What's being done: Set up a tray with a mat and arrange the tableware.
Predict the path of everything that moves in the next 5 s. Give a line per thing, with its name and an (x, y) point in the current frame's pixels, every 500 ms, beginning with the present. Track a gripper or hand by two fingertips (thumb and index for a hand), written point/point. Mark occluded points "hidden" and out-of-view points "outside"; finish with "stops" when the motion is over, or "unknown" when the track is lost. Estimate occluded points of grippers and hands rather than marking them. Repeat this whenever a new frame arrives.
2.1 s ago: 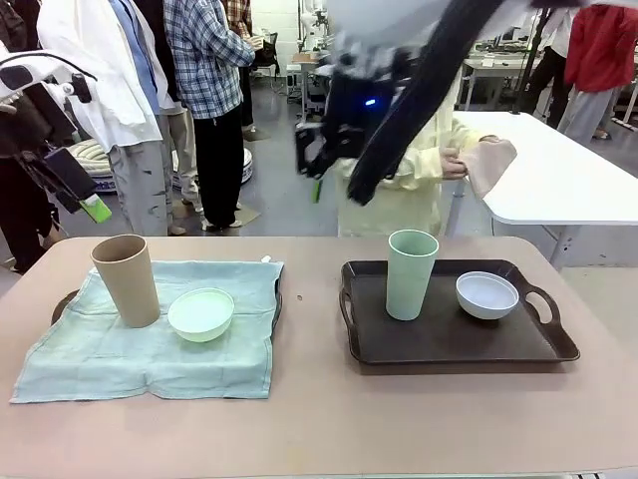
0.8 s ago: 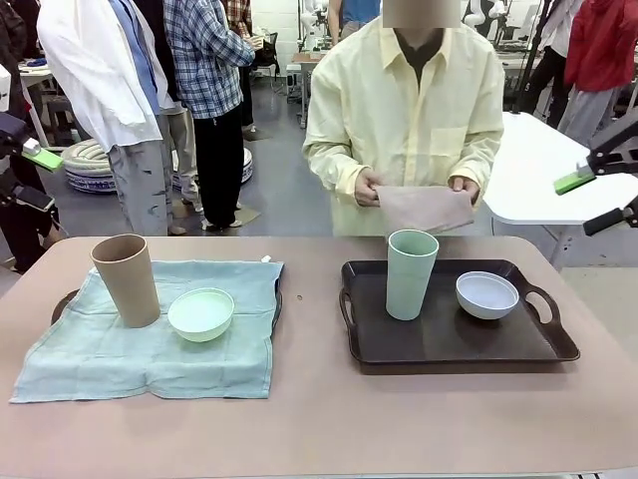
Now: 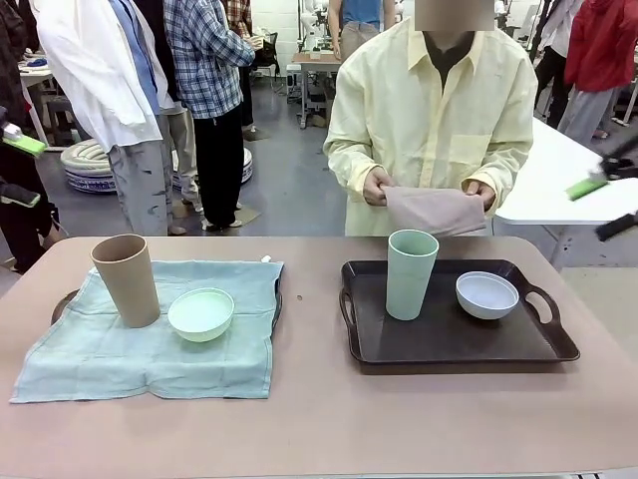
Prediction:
pinkish beige cloth mat: (434, 211) (433, 208) (428, 199) (432, 195) (408, 197) (406, 195) (411, 195) (410, 197) (411, 196) (414, 191) (417, 179)
hand on the left: (394, 186)/(387, 195) (391, 183)/(384, 193) (383, 195)/(377, 208) (387, 177)/(390, 191) (412, 145)/(414, 165) (415, 144)/(418, 154) (415, 143)/(420, 150) (411, 146)/(415, 153) (396, 143)/(400, 151) (374, 136)/(378, 144) (350, 129)/(356, 137)
hand on the right: (470, 192)/(478, 199) (469, 187)/(478, 194) (455, 166)/(465, 173) (432, 151)/(444, 154) (408, 150)/(411, 156) (421, 146)/(421, 156) (425, 142)/(424, 154) (419, 143)/(421, 153) (438, 141)/(440, 150) (474, 137)/(473, 146) (501, 135)/(499, 144)
robot's left gripper: (49, 159)/(43, 202) (13, 149)/(17, 208) (36, 171)/(34, 226) (32, 171)/(31, 227) (32, 171)/(31, 227) (33, 171)/(32, 226) (107, 140)/(94, 176) (204, 163)/(188, 157) (277, 194)/(257, 165) (278, 202)/(258, 175) (302, 193)/(286, 168)
robot's right gripper: (591, 233)/(563, 195) outside outside outside outside outside outside outside/(614, 218) (609, 273)/(565, 256) (608, 272)/(566, 254) (591, 269)/(550, 252)

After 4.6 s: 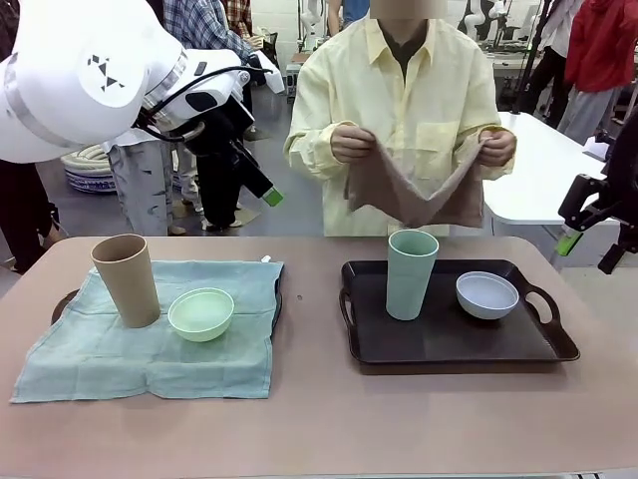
pinkish beige cloth mat: (415, 191) (417, 176) (404, 163) (398, 161) (390, 176) (401, 177) (404, 177) (388, 180) (391, 182) (394, 184) (396, 185)
hand on the left: (370, 135)/(374, 143) (345, 128)/(351, 136) (347, 99)/(351, 105) (396, 52)/(400, 62) (412, 85)/(415, 94) (395, 119)/(400, 124) (387, 113)/(392, 119) (388, 96)/(392, 103) (395, 104)/(398, 112) (401, 110)/(404, 117) (406, 117)/(409, 123)
hand on the right: (481, 137)/(480, 146) (506, 134)/(504, 143) (482, 166)/(478, 176) (455, 162)/(457, 171) (416, 99)/(412, 109) (427, 95)/(424, 103) (434, 107)/(428, 114) (416, 115)/(411, 121) (409, 111)/(405, 118) (415, 115)/(410, 124) (420, 117)/(413, 129)
robot's left gripper: (279, 201)/(259, 173) (315, 193)/(302, 168) (345, 220)/(347, 193) (358, 250)/(362, 225) (361, 247)/(362, 223) (365, 259)/(368, 233) (370, 274)/(371, 246) (373, 289)/(372, 263) (379, 295)/(378, 270) (382, 294)/(381, 269) (395, 302)/(395, 276)
robot's right gripper: (606, 272)/(564, 254) (580, 267)/(540, 251) (546, 274)/(509, 262) (535, 284)/(499, 273) (535, 283)/(500, 273) (531, 284)/(496, 274) (522, 294)/(488, 286) (518, 306)/(483, 299) (517, 298)/(483, 291) (526, 296)/(491, 288) (536, 309)/(500, 300)

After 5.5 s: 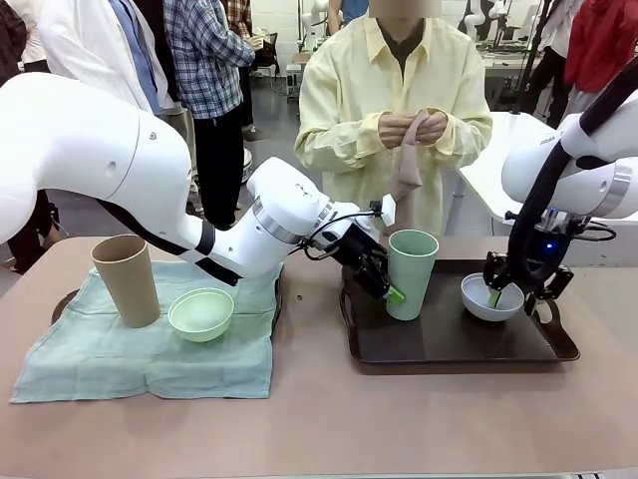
tall green cup: (410, 274) (416, 275) (418, 275) (417, 267) (414, 256) (411, 219) (408, 177) (414, 181) stops
pale blue bowl: (492, 296) (492, 296) (487, 296) (489, 293) (494, 289) (518, 265) (548, 236) (546, 242) stops
pinkish beige cloth mat: (401, 185) (402, 185) (408, 181) (410, 181) (411, 182) (413, 171) (415, 157) (417, 171) (424, 202) (439, 248) (459, 279)
hand on the left: (412, 117)/(415, 122) (407, 125)/(410, 131) (404, 121)/(411, 129) (377, 119)/(384, 128) (345, 118)/(351, 126) (334, 100)/(341, 108) (330, 78)/(336, 85) (325, 101)/(331, 108) (329, 168)/(331, 177) (344, 228)/(344, 240) (358, 284)/(358, 297)
hand on the right: (424, 119)/(417, 128) (420, 123)/(414, 130) (428, 124)/(423, 134) (458, 125)/(452, 135) (493, 126)/(487, 136) (506, 107)/(498, 118) (512, 83)/(503, 95) (523, 106)/(512, 117) (527, 153)/(523, 164) (565, 225)/(564, 238) (598, 280)/(595, 292)
robot's left gripper: (403, 305)/(403, 280) (417, 305)/(418, 280) (427, 298)/(427, 296) (426, 301)/(426, 292) (418, 294)/(420, 273) (421, 234)/(420, 212) (413, 213)/(410, 188) (420, 215)/(418, 192) stops
robot's right gripper: (531, 317)/(496, 308) (530, 315)/(496, 306) (513, 313)/(510, 313) (514, 313)/(511, 312) (517, 306)/(515, 306) (566, 271)/(564, 270) (583, 244)/(580, 243) (582, 250)/(579, 249) stops

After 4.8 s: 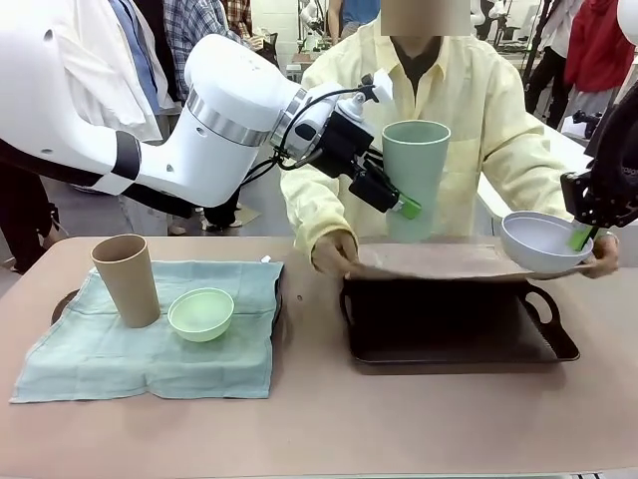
tall green cup: (414, 181) (414, 181) (414, 181) (414, 181) (411, 185) (407, 208) (403, 234) (398, 251) (394, 260) (396, 270) (396, 273)
pale blue bowl: (546, 242) (546, 242) (546, 242) (546, 242) (546, 242) (523, 253) (499, 270) (490, 287) (485, 298) stops
pinkish beige cloth mat: (454, 261) (467, 305) (460, 329) stops
hand on the left: (354, 258)/(355, 272) (365, 322)/(364, 334) (345, 274)/(339, 291) (345, 252)/(334, 260) (336, 222)/(330, 228) outside outside outside outside outside outside
hand on the right: (593, 256)/(582, 270) (604, 315)/(615, 325) (542, 280)/(552, 290) (508, 249)/(518, 259) (492, 216)/(490, 226) outside outside outside outside outside outside
robot's left gripper: (420, 214)/(418, 191) (420, 214)/(418, 191) (420, 214)/(418, 191) (420, 214)/(418, 191) (420, 215)/(417, 192) (412, 237)/(409, 217) (410, 264)/(412, 242) (403, 285)/(410, 260) (396, 291)/(402, 266) (399, 300)/(404, 276) (396, 301)/(398, 278)
robot's right gripper: (582, 250)/(579, 249) (582, 250)/(579, 249) (582, 250)/(579, 249) (582, 250)/(579, 249) (582, 250)/(579, 249) (559, 258)/(557, 257) (527, 277)/(525, 277) (519, 293)/(517, 292) (513, 303)/(511, 303) (514, 306)/(511, 305) (528, 303)/(501, 301)

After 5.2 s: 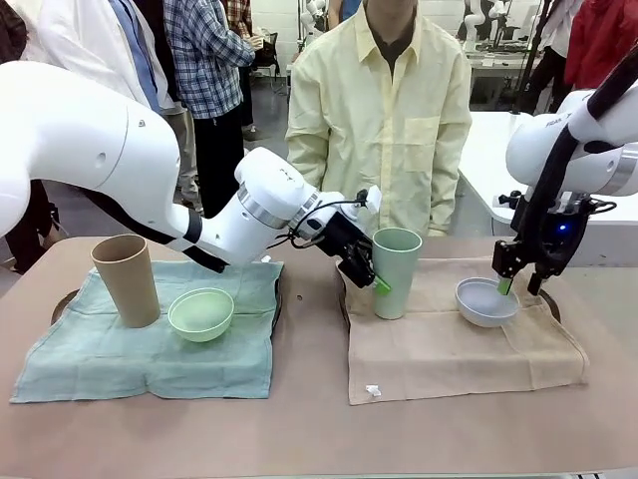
robot's left gripper: (391, 295)/(393, 273) (365, 290)/(372, 268) (321, 275)/(325, 254) (291, 240)/(276, 226) (279, 220)/(251, 202) (279, 221)/(250, 203) (279, 220)/(250, 202) (279, 221)/(250, 203) (243, 207)/(204, 200) (144, 180)/(101, 184) (75, 187)/(39, 208)
robot's right gripper: (538, 295)/(503, 294) (564, 279)/(519, 276) (596, 266)/(546, 267) (603, 235)/(550, 238) (596, 239)/(544, 241) (598, 235)/(546, 237) (598, 235)/(546, 237) (598, 234)/(546, 236) (625, 239)/(569, 239) outside/(612, 207) outside/(631, 189)

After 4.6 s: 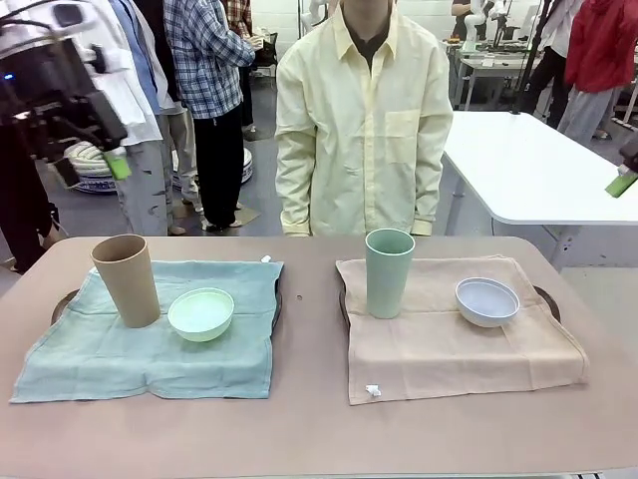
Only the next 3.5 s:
robot's left gripper: (129, 179)/(85, 185) (63, 191)/(33, 215) (4, 198)/outside (13, 200)/(3, 233) outside outside stops
robot's right gripper: outside/(616, 198) outside/(635, 193) outside outside outside stops

